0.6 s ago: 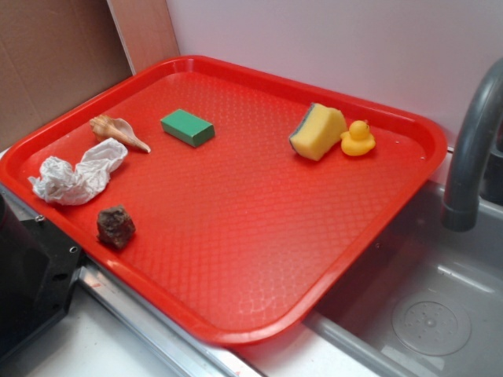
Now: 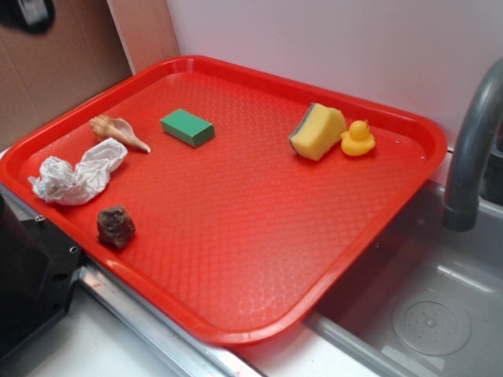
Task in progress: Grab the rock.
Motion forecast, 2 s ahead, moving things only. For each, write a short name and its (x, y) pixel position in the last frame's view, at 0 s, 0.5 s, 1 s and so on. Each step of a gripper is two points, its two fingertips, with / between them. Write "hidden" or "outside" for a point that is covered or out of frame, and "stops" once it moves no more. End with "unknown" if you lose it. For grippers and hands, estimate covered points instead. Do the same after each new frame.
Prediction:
brown rock: (116, 227) (116, 227) (116, 227) (118, 229) (125, 235)
robot's right gripper: outside/(40, 23) (20, 143)/(82, 155) (81, 178)/(129, 200) (124, 230)/(162, 263) (122, 208)/(146, 229)

